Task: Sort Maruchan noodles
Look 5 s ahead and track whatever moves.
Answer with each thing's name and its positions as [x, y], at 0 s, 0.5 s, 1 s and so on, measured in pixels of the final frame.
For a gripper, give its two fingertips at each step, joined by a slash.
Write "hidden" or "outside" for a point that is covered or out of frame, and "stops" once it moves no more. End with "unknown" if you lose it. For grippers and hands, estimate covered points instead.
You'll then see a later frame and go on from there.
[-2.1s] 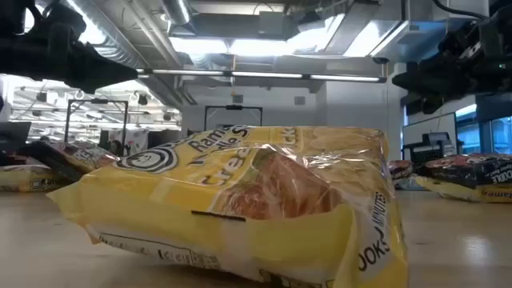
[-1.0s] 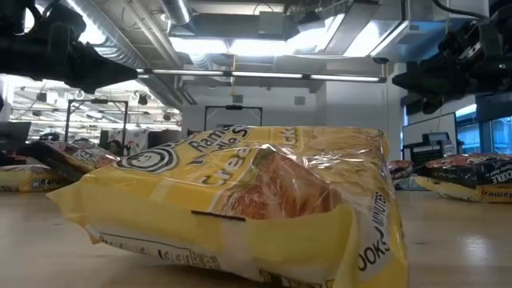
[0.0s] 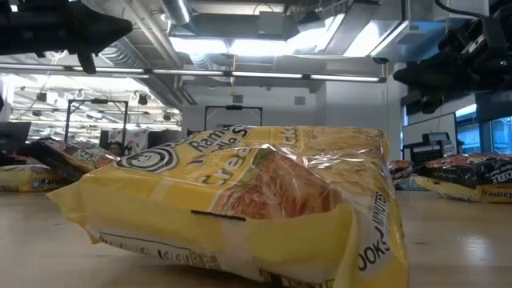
black and orange noodle packet: hidden hidden hidden hidden hidden hidden hidden hidden hidden [271, 116] [283, 101]
robot's left gripper: [132, 26]/[132, 24] [152, 31]/[152, 31] [210, 55]/[210, 54] [255, 108]/[258, 110] [276, 134]/[272, 145] [274, 164]/[271, 181] [276, 155]/[276, 170] [280, 158]/[280, 160] [282, 143]/[283, 144] [271, 111]/[271, 112] [267, 88]/[266, 89]
robot's right gripper: [396, 75]/[396, 75] [380, 71]/[380, 71] [343, 95]/[343, 95] [338, 113]/[338, 113] [338, 113]/[338, 113] [338, 112]/[338, 113] [337, 112]/[338, 112] [337, 112]/[338, 112] [334, 103]/[335, 104] [334, 90]/[333, 101] [332, 81]/[331, 98]

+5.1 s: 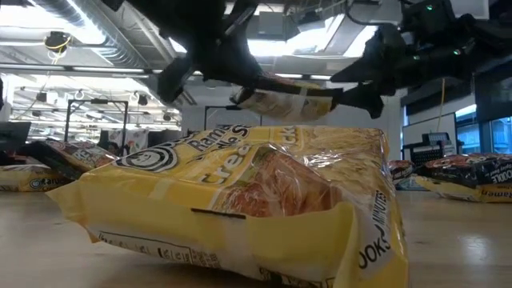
black and orange noodle packet: [286, 98] [299, 89] [302, 93] [304, 97] [315, 101] [327, 109] [305, 104] [289, 94] [280, 85] [276, 81] [272, 79]
robot's left gripper: [269, 85]/[268, 86] [272, 77]/[271, 78] [271, 85]/[270, 86] [273, 84]/[268, 91] [254, 88]/[247, 99] [241, 92]/[239, 92] [259, 71]/[261, 69] [253, 81]/[259, 73] [265, 91]/[272, 78] [272, 89]/[276, 78] [272, 89]/[274, 84]
robot's right gripper: [328, 79]/[327, 98] [290, 78]/[291, 102] [286, 76]/[282, 108] [286, 82]/[283, 95] [303, 86]/[301, 97] [329, 95]/[325, 104] [301, 105]/[299, 110] [289, 87]/[288, 91] [282, 77]/[280, 81] [279, 69]/[278, 73] [278, 69]/[277, 76]

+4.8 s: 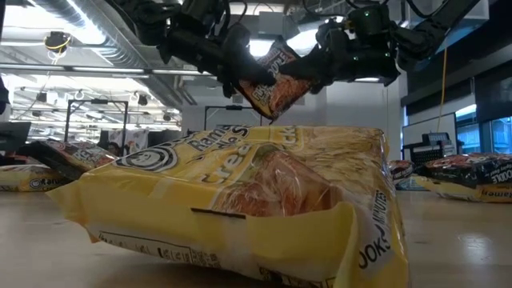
black and orange noodle packet: [274, 79] [269, 79] [246, 89] [249, 103] [252, 117] [255, 128] hidden hidden hidden hidden hidden
robot's left gripper: [272, 90]/[275, 83] [262, 89]/[265, 85] [242, 93]/[243, 93] [249, 117]/[250, 118] [248, 133]/[249, 135] [256, 137]/[256, 138] [254, 153]/[255, 155] [253, 159]/[254, 161] [252, 156]/[253, 160] [251, 147]/[253, 150] [254, 149]/[257, 151]
robot's right gripper: [278, 68]/[277, 73] [292, 61]/[291, 72] [307, 88]/[304, 99] [305, 95]/[303, 105] stops

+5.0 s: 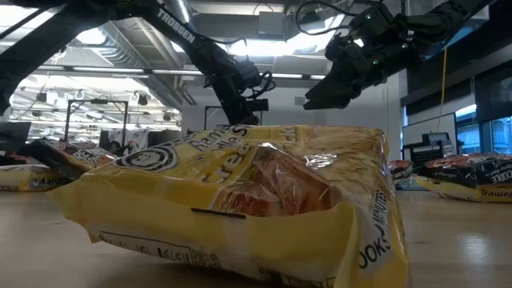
black and orange noodle packet: [470, 170] [470, 170] [470, 170] [470, 170] [470, 170] [470, 170] [464, 170] [420, 169] [407, 169] stops
yellow Maruchan ramen packet: [470, 189] [470, 189] [470, 189] [470, 189] [470, 189] [470, 189] [461, 190] [409, 192] [393, 192] stops
robot's left gripper: [254, 149]/[257, 151] [254, 143]/[257, 147] [248, 121]/[252, 125] [248, 106]/[254, 104] [258, 114]/[261, 111] [261, 108]/[262, 104] [260, 109]/[261, 105] [261, 106]/[263, 102] [269, 101]/[272, 96] [305, 120]/[312, 109] [335, 163]/[354, 147]
robot's right gripper: [305, 97]/[304, 107] [305, 96]/[304, 107] [305, 95]/[304, 106] [323, 100]/[316, 111] [373, 105]/[369, 115] [451, 122]/[453, 130] [458, 153]/[468, 157] [389, 145]/[391, 160] [386, 106]/[385, 126] [463, 129]/[453, 140] [460, 161]/[449, 163]

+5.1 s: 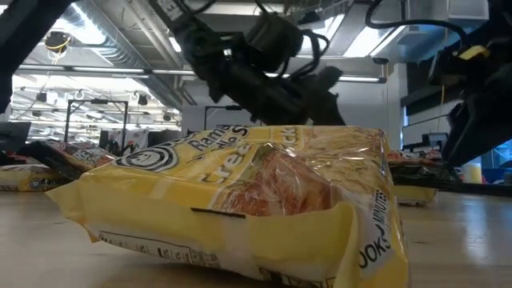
black and orange noodle packet: [406, 169] [401, 167] [399, 166] [400, 166] [401, 163] [402, 149] [406, 131] [411, 108] [404, 91] [371, 73] [307, 59]
yellow Maruchan ramen packet: [392, 192] [384, 191] [381, 191] stops
robot's left gripper: [344, 168]/[363, 150] [352, 170]/[373, 149] [354, 163]/[367, 153] [356, 161]/[367, 152] [359, 156]/[370, 148] [364, 130]/[375, 123] [369, 124]/[379, 117] [377, 87]/[388, 78] [365, 88]/[376, 77] [277, 56]/[279, 45] [223, 88]/[221, 82]
robot's right gripper: [449, 165]/[439, 167] [422, 159]/[414, 158] [416, 155]/[409, 153] [422, 160]/[415, 158] [464, 172]/[452, 175] [443, 152]/[439, 163] [442, 137]/[432, 150] [412, 88]/[409, 107] [408, 89]/[407, 94] [364, 72]/[364, 75] [295, 58]/[296, 59]

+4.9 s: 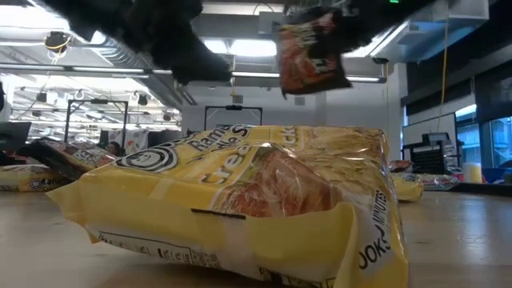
black and orange noodle packet: [313, 52] [286, 85] [275, 113] [274, 138] hidden hidden hidden hidden [272, 141] hidden hidden
robot's left gripper: [230, 80]/[228, 71] [217, 100]/[216, 98] stops
robot's right gripper: [306, 56]/[307, 57] [274, 84]/[275, 83] [269, 128]/[269, 127] [273, 149]/[272, 148] [282, 146]/[280, 144] [278, 157]/[276, 154] [278, 155]/[274, 147] [269, 152]/[266, 146] [266, 142]/[264, 138] [270, 142]/[267, 135] [265, 133]/[265, 132]

